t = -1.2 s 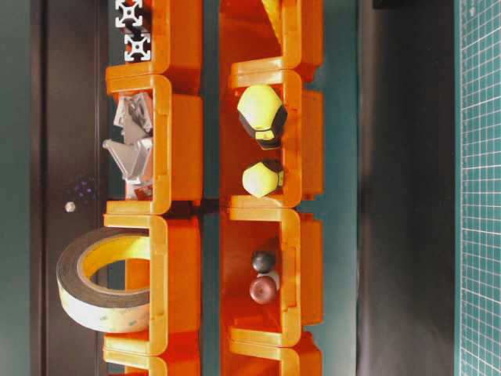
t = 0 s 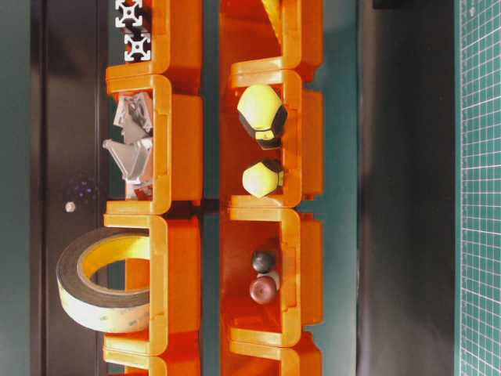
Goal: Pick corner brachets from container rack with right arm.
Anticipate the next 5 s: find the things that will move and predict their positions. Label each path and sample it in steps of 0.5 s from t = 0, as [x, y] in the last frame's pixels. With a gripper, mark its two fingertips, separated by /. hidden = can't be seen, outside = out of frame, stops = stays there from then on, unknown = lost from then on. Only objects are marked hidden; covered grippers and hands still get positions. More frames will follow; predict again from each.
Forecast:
grey metal corner bracket: [125, 158] [125, 158] [125, 158] [125, 158] [126, 158] [130, 159] [124, 158] [112, 157] [99, 157] [53, 150] hidden
black robot gripper: outside outside outside [90, 149]/[85, 146] [114, 158]/[109, 156] [141, 151]/[136, 154] [139, 154]/[135, 155] [129, 158]/[124, 158] [113, 159]/[110, 158] [67, 152]/[63, 150] outside

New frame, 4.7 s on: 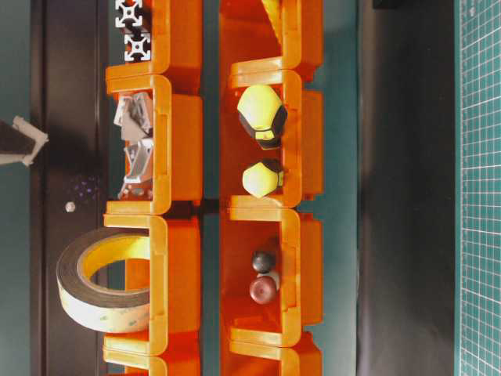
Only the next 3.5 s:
grey metal corner bracket: [22, 144] hidden [32, 4] [256, 106] [478, 207] [482, 218] hidden hidden
black robot gripper: [35, 146]/[32, 144] outside outside outside [498, 188]/[468, 204] [499, 200]/[474, 213] [499, 162]/[474, 210] [499, 139]/[474, 208]

